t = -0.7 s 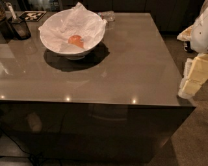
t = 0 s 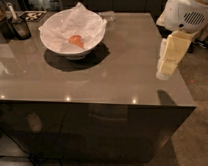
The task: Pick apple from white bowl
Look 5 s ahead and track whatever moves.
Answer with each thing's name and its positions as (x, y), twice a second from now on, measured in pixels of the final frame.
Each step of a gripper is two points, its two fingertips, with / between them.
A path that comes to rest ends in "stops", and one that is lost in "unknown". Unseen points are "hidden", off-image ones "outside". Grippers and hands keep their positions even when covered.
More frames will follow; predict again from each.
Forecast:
robot gripper: (162, 78)/(161, 69) (155, 70)/(153, 61) (147, 63)/(145, 54) (126, 42)/(125, 34) (110, 28)/(109, 20) (100, 19)/(99, 12) (97, 14)/(97, 6) (89, 17)/(89, 10) (82, 22)/(83, 15) (78, 23)/(79, 16) (73, 28)/(74, 20)

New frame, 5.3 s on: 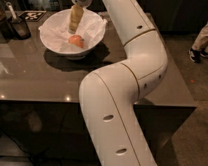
robot gripper: (72, 33)/(73, 25) (71, 34)/(72, 26) (71, 38)/(72, 31) (70, 42)/(72, 34) (70, 45)/(71, 37) (70, 48)/(72, 39) (72, 50)/(74, 41) (73, 51)/(75, 42) (73, 50)/(75, 42) (73, 49)/(75, 42) (72, 46)/(74, 39)

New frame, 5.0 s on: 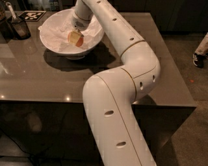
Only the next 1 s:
red apple: (76, 39) (74, 31) (71, 20)
robot gripper: (72, 46)/(74, 39) (68, 40)/(71, 32) (65, 29)/(68, 22)

